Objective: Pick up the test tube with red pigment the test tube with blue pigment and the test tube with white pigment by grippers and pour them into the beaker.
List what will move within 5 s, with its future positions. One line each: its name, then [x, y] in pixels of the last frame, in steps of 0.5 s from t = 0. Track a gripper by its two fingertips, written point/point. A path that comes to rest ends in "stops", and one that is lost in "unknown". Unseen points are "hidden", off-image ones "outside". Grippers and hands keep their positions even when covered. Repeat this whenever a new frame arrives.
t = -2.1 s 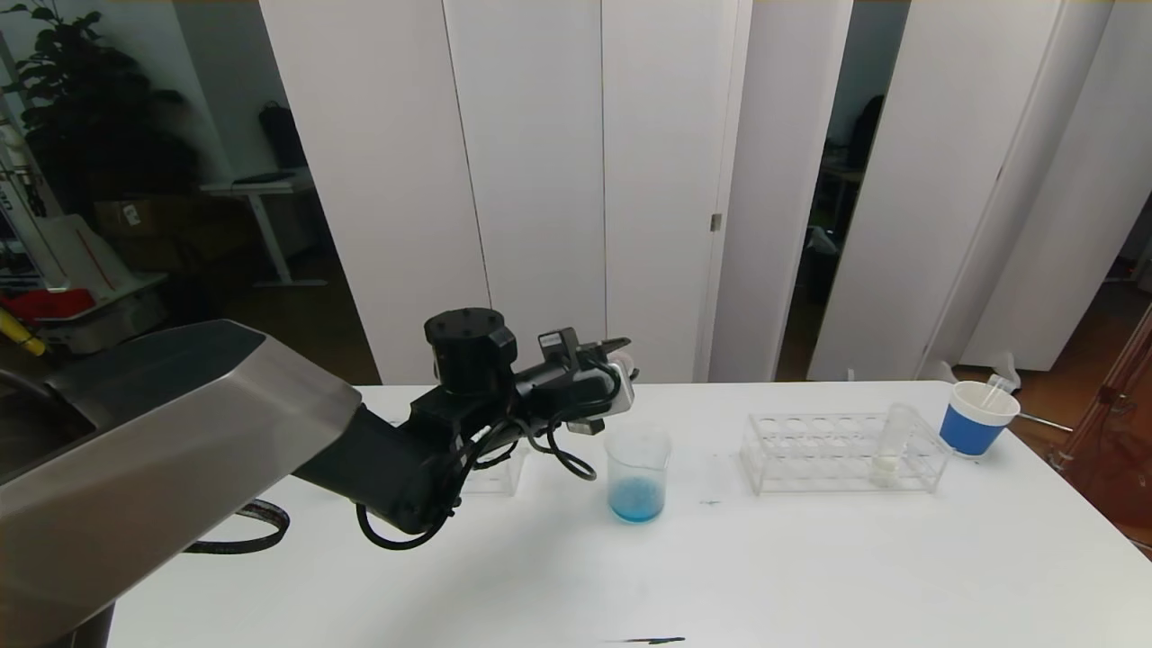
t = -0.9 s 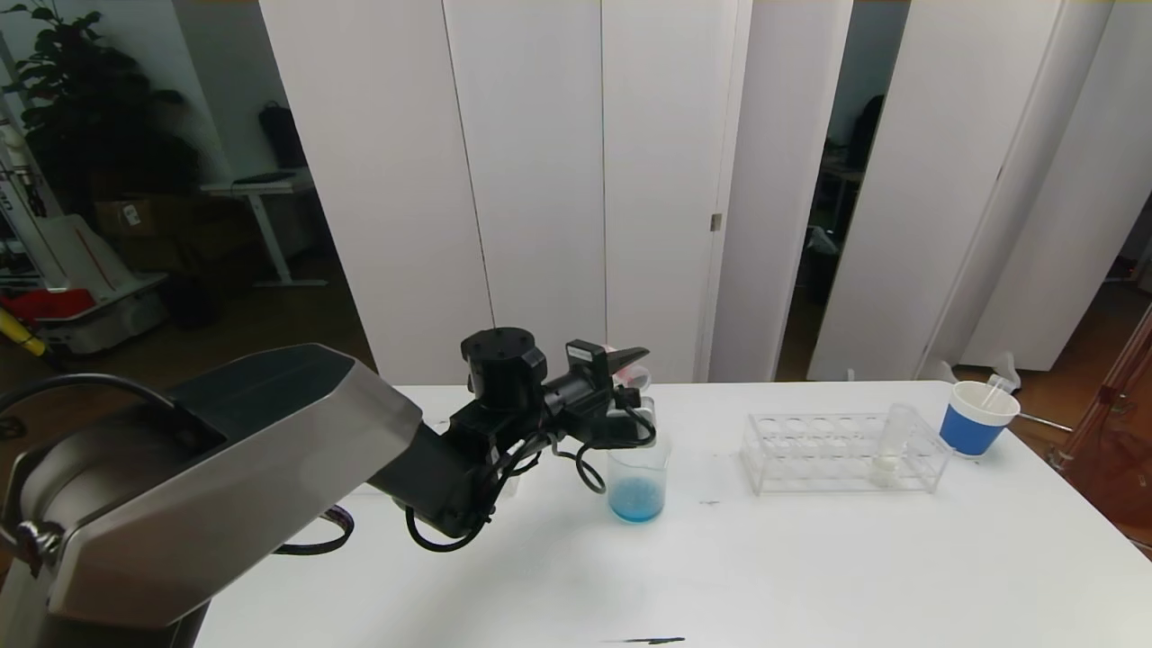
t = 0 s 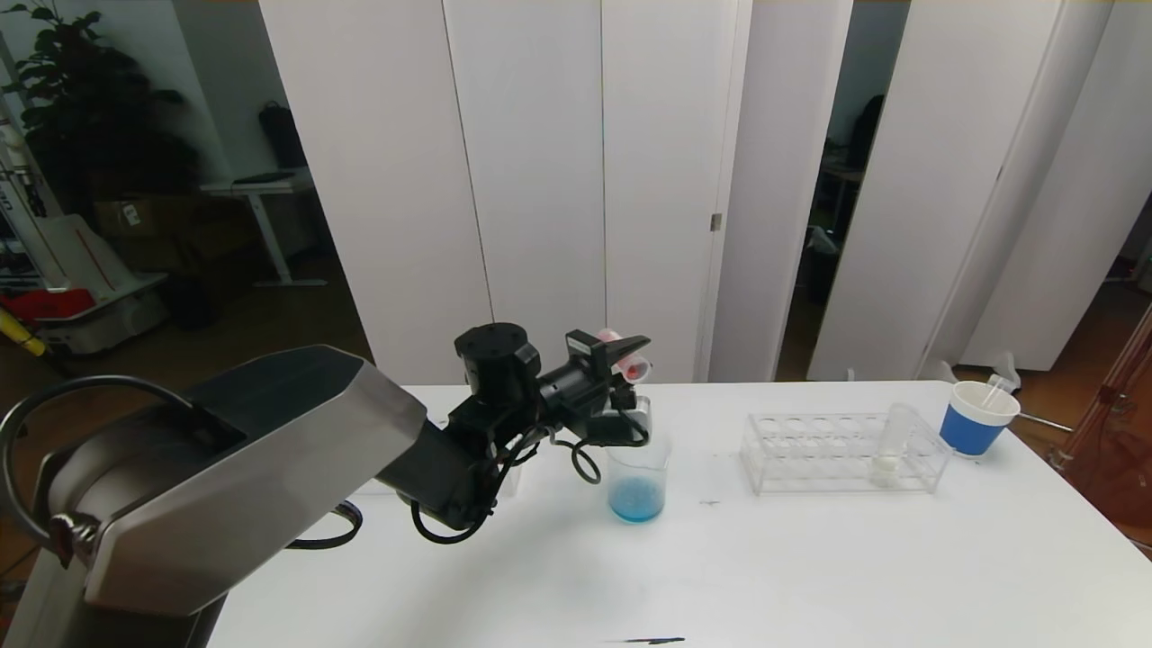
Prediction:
test tube with red pigment: [623, 355] [623, 353] [623, 352] [623, 351] [623, 349] [623, 346] [623, 344] [623, 342] [623, 342] [619, 340] [589, 315]
left gripper: [650, 338]/[643, 373] [648, 337]/[641, 371] [649, 337]/[641, 370] [650, 337]/[641, 369] [650, 335]/[641, 367] [650, 332]/[641, 365] [651, 331]/[641, 364] [652, 330]/[641, 362] [652, 329]/[641, 362] [649, 327]/[637, 360] [616, 293]/[610, 331]

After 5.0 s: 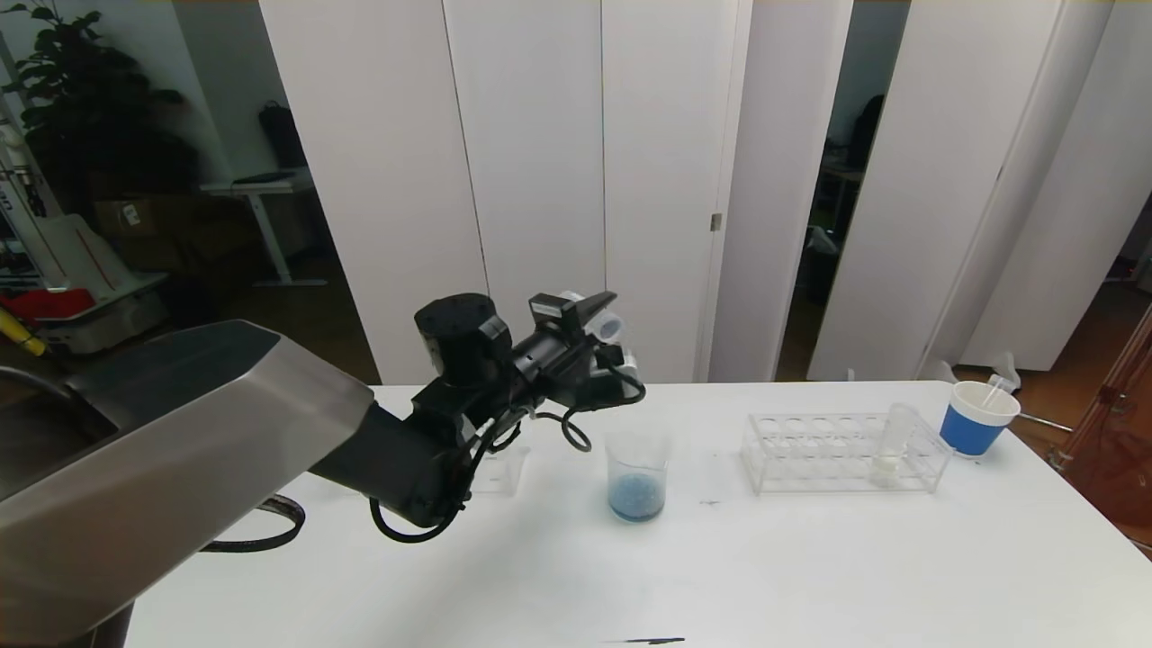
test tube with red pigment: [589, 315] hidden [423, 308] [322, 371] [245, 355] hidden hidden hidden hidden hidden hidden
left gripper: [616, 293]/[610, 331] [512, 277]/[536, 302] [416, 299]/[448, 299] [320, 360]/[355, 357] [242, 345]/[278, 337] [218, 340]/[252, 328] [230, 362]/[262, 350] [245, 380]/[277, 368] [261, 398]/[293, 386] [254, 400]/[303, 381] [239, 396]/[311, 369]

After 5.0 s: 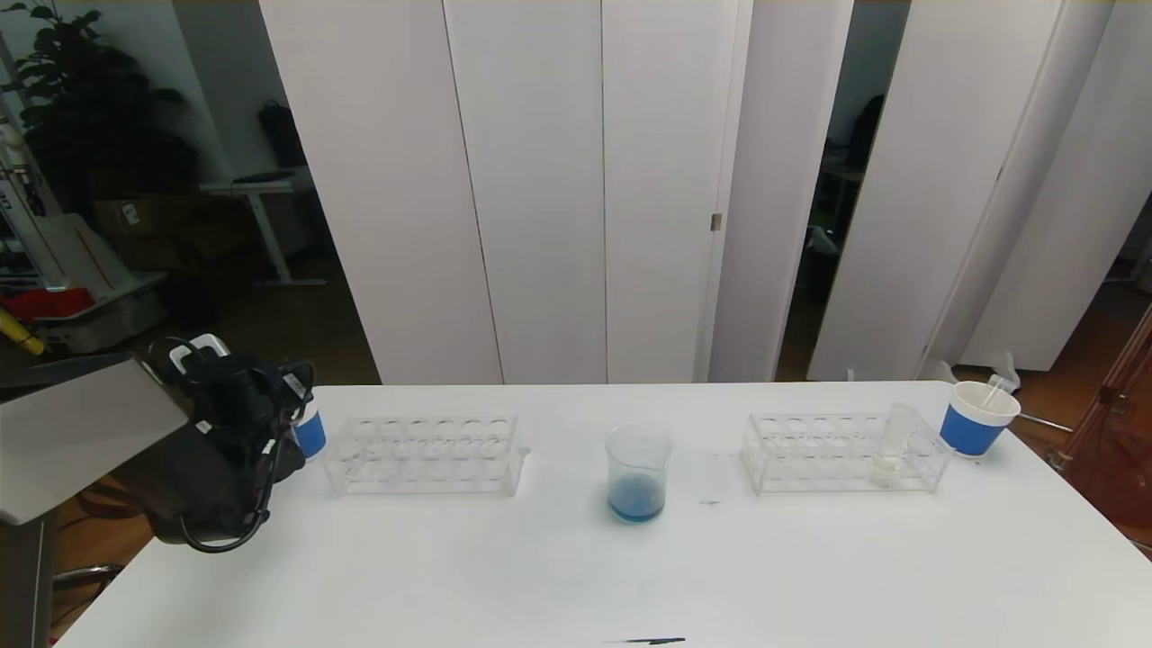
left gripper: [239, 396]/[311, 369] [220, 365]/[298, 339] [164, 338]/[259, 315] [96, 386]/[194, 364] [0, 502]/[76, 464] outside outside outside outside outside outside

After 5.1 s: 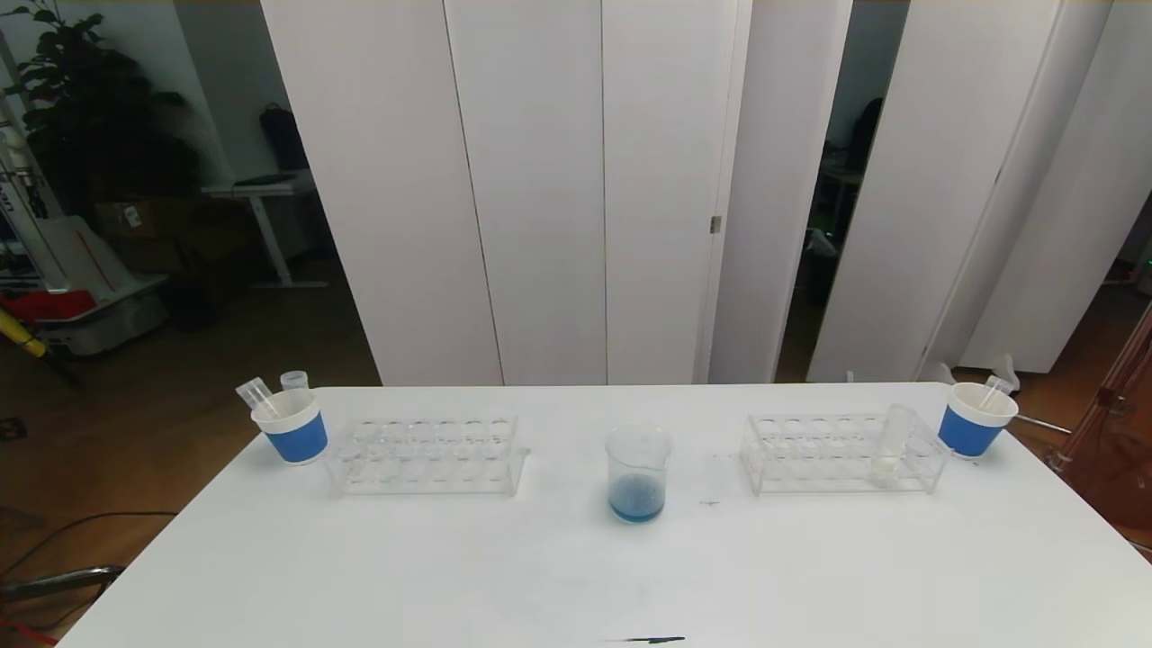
right gripper: outside outside outside [1051, 269]/[1128, 276] [949, 356]/[1055, 364] [905, 412]/[1004, 418] [875, 413]/[969, 417] [859, 413]/[949, 417] [850, 415]/[938, 419] [857, 416]/[924, 420] [875, 418]/[908, 421]

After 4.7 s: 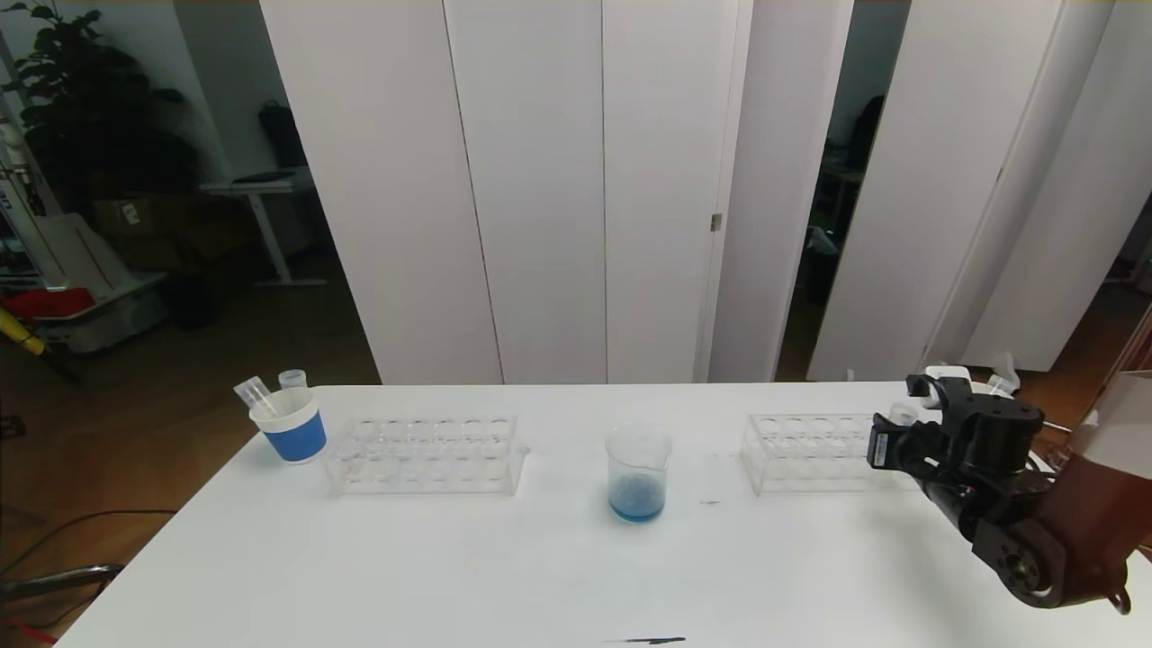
test tube with white pigment: [893, 443] [893, 443] [902, 421] [911, 394] [899, 296] [846, 228] [779, 250] [739, 301] [708, 323] [682, 335] [662, 346]
right gripper: [875, 418]/[909, 421] [875, 418]/[907, 421] [884, 396]/[917, 400] [893, 369]/[927, 375] [879, 273]/[914, 278] [821, 206]/[856, 208] [751, 235]/[784, 230] [707, 295]/[731, 275] [675, 327]/[690, 299] [652, 345]/[660, 314] [637, 358]/[641, 326]

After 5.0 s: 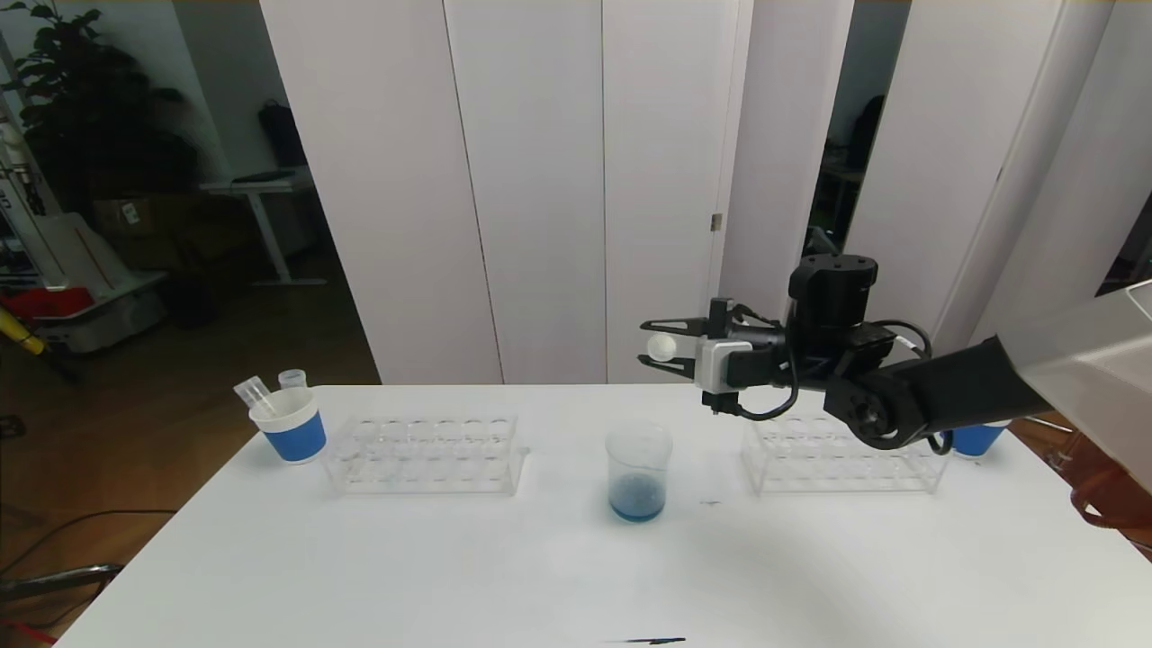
test tube with white pigment: [662, 346] [660, 351] [646, 344] [646, 340] [646, 336] [645, 332] [641, 319] [641, 306] [669, 237] [739, 191] [787, 230]
right gripper: [637, 358]/[641, 326] [638, 362]/[638, 331] [623, 362]/[623, 333] [624, 358]/[622, 331] [625, 354]/[622, 329] [626, 350]/[620, 327] [620, 339]/[614, 318] [618, 324]/[614, 300] [635, 241]/[640, 209] [721, 177]/[708, 169] [792, 207]/[759, 209]

